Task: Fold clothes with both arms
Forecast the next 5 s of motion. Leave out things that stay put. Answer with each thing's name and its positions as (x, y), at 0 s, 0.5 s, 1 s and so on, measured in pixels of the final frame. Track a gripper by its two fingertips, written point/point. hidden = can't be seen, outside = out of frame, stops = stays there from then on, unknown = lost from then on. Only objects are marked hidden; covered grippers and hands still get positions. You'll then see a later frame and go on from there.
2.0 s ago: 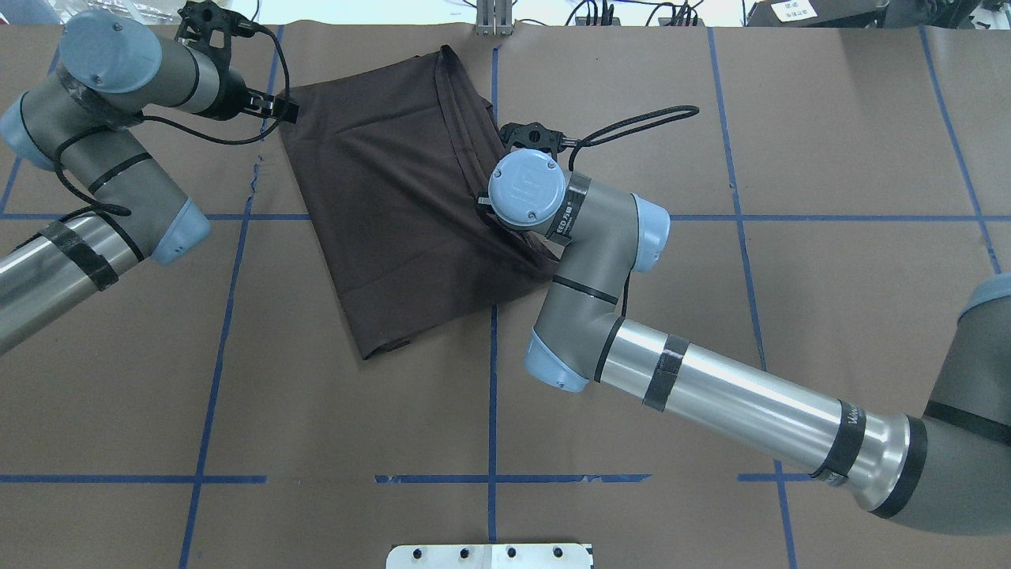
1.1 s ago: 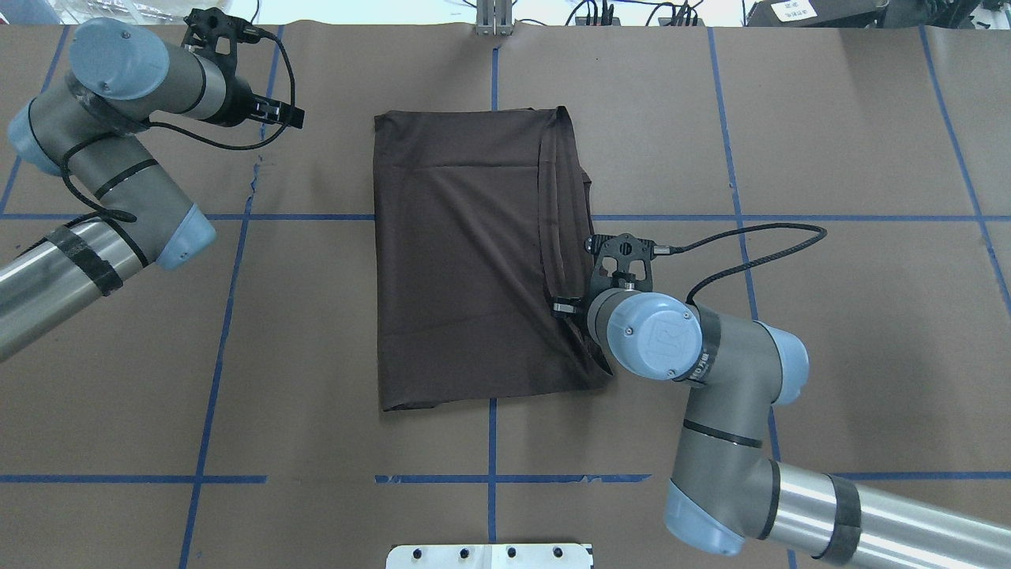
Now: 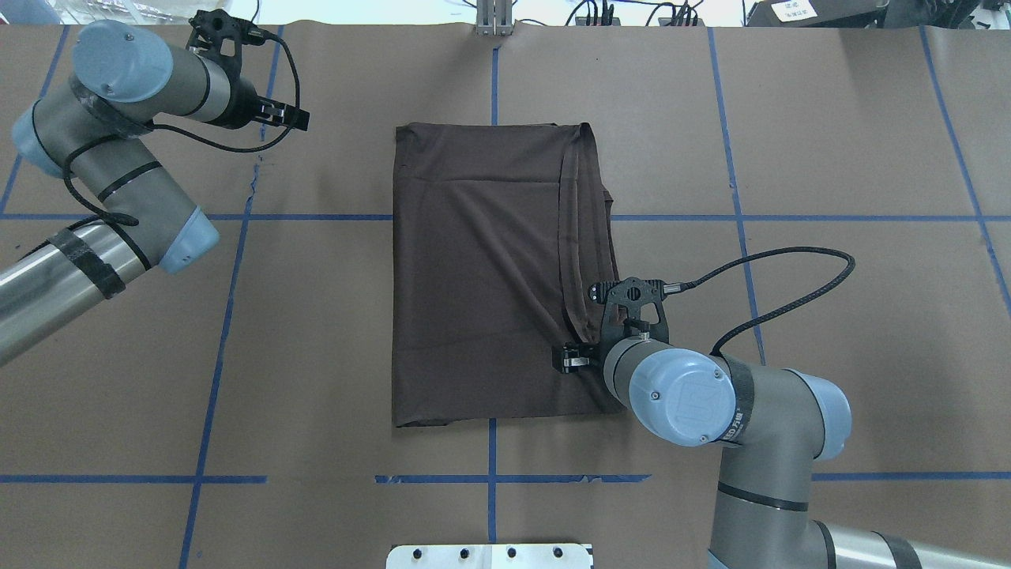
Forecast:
robot's left gripper: (256, 111)/(306, 124) (257, 113)/(307, 126) (258, 114)/(308, 127) (259, 115)/(309, 127) (262, 117)/(312, 129) (305, 156)/(355, 161) (366, 291)/(414, 280) (396, 386)/(422, 373) (400, 418)/(426, 404) (397, 424)/(424, 411) (401, 430)/(427, 417)
robot's right gripper: (570, 348)/(626, 345) (583, 357)/(604, 355) (597, 352)/(597, 352) (626, 362)/(627, 362) (611, 362)/(640, 362) (586, 334)/(645, 337) (598, 300)/(655, 307) (604, 289)/(661, 298) stops

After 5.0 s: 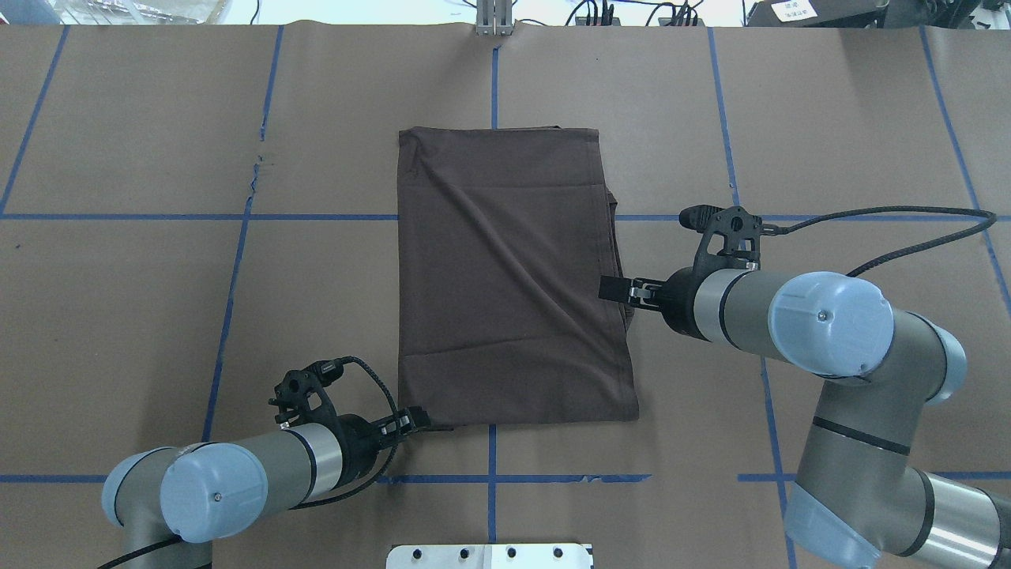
robot's left gripper: (401, 431)/(428, 418) (408, 439)/(430, 428) (411, 434)/(430, 425) (401, 425)/(432, 410) (399, 425)/(430, 409) (405, 426)/(431, 413) (421, 418)/(423, 417) stops
robot's right gripper: (606, 287)/(663, 297) (605, 288)/(663, 297) (605, 288)/(663, 297) (606, 288)/(664, 298) (607, 289)/(665, 298) (609, 289)/(666, 298) (609, 290)/(667, 299) (592, 296)/(645, 323) (578, 354)/(620, 384) (579, 376)/(619, 405) (578, 377)/(617, 405)

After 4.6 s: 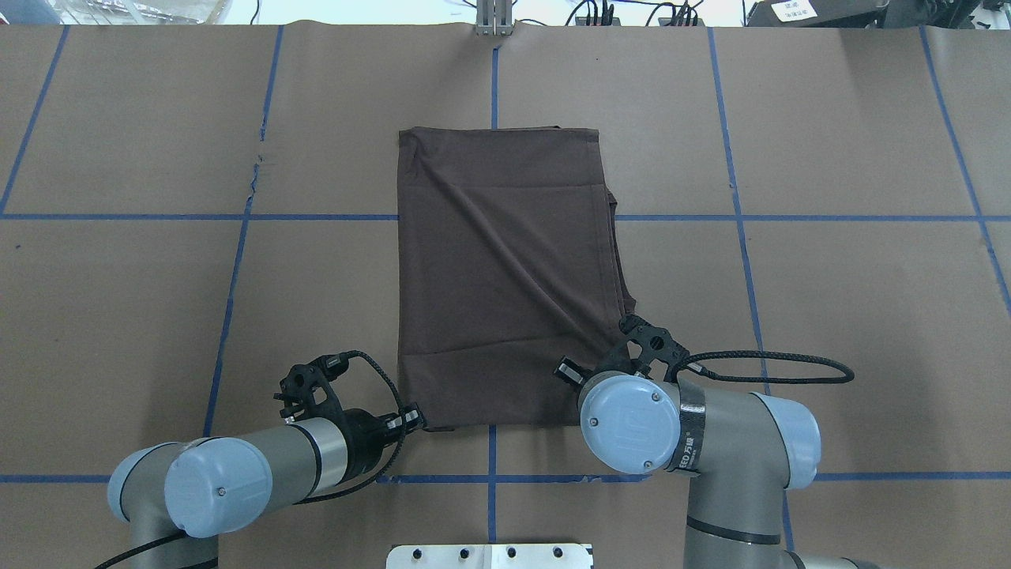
dark brown shirt: (510, 280) (510, 280) (510, 280) (511, 281) (512, 283) (512, 283) (503, 300) (498, 360) (498, 339) (500, 327) (501, 322)
robot's left gripper: (422, 419)/(423, 418) (422, 420)/(424, 419) (422, 420)/(423, 419) (421, 419)/(422, 419) (422, 420)/(423, 419) (423, 419)/(424, 419) (420, 426)/(422, 425) (380, 451)/(382, 450) (404, 414)/(406, 413) (399, 326)/(401, 325) (394, 282)/(396, 281)
robot's right gripper: (579, 377)/(619, 405) (578, 376)/(617, 404) (574, 375)/(613, 403) (574, 377)/(609, 401) (583, 381)/(595, 390) (581, 377)/(583, 379) (576, 369)/(578, 371) (602, 418)/(604, 420) (588, 379)/(591, 381) (566, 308)/(568, 310) (554, 290)/(555, 292)

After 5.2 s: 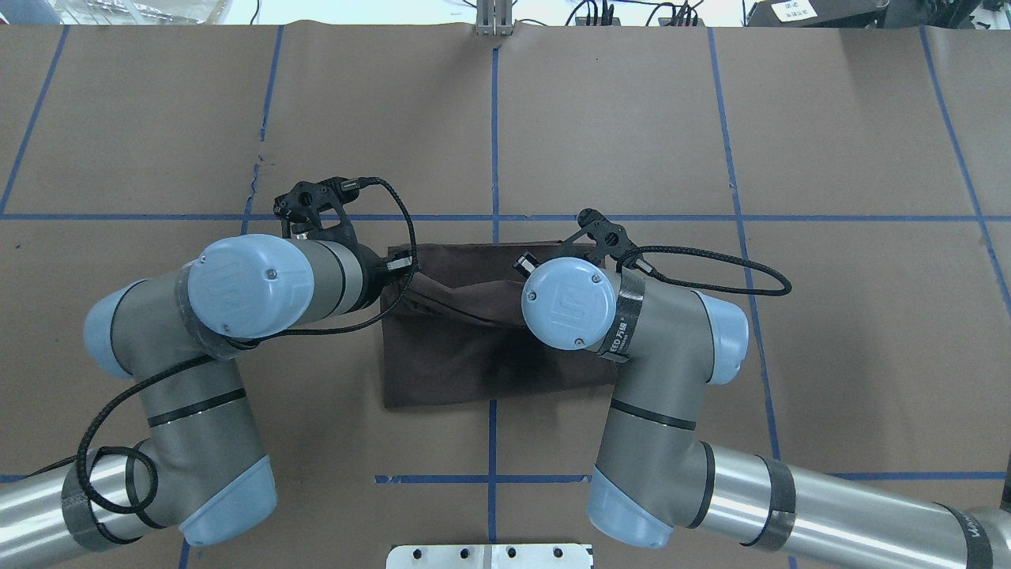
robot's left gripper: (394, 273)/(396, 272) (399, 263)/(401, 262) (398, 264)/(401, 263) (381, 264)/(421, 260) (359, 259)/(416, 257) (358, 259)/(415, 256) (359, 261)/(416, 258) (361, 266)/(418, 263) (371, 272)/(427, 268) (377, 276)/(431, 273) (355, 250)/(409, 245)
robot's right gripper: (552, 288)/(554, 290) (554, 287)/(556, 289) (557, 289)/(559, 291) (539, 273)/(566, 288) (491, 302)/(549, 321) (510, 294)/(568, 302) (558, 248)/(613, 251) (598, 215)/(653, 215) (597, 183)/(656, 187) stops

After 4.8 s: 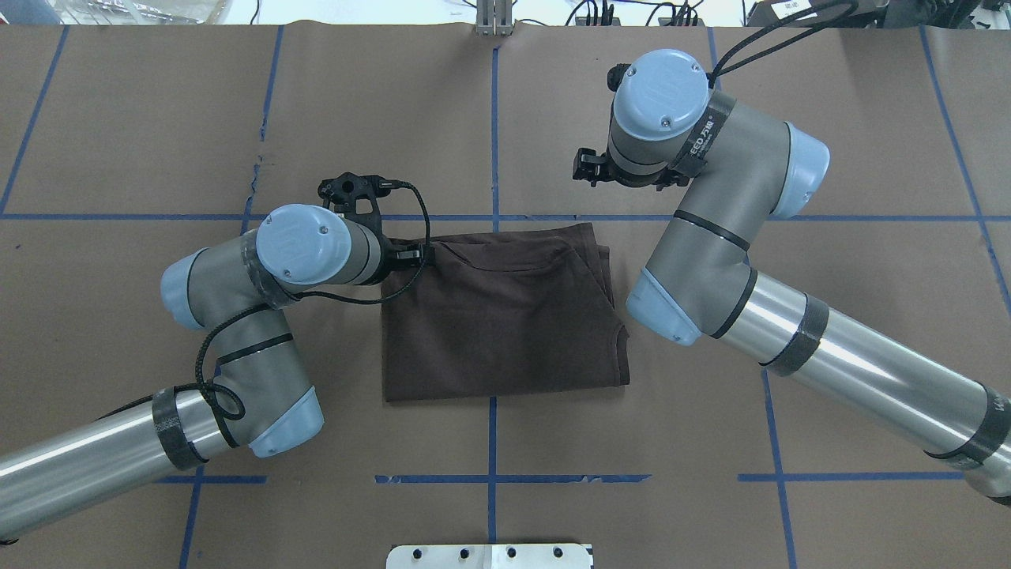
robot's left gripper: (369, 266)/(423, 262) (342, 237)/(395, 234) (335, 215)/(388, 214) (342, 213)/(395, 212) (252, 232)/(310, 243) (32, 240)/(96, 266) outside outside outside outside outside
robot's right gripper: (596, 181)/(656, 185) (597, 182)/(657, 186) (598, 183)/(657, 186) (618, 197)/(680, 200) (789, 205)/(853, 199) outside outside outside outside stops

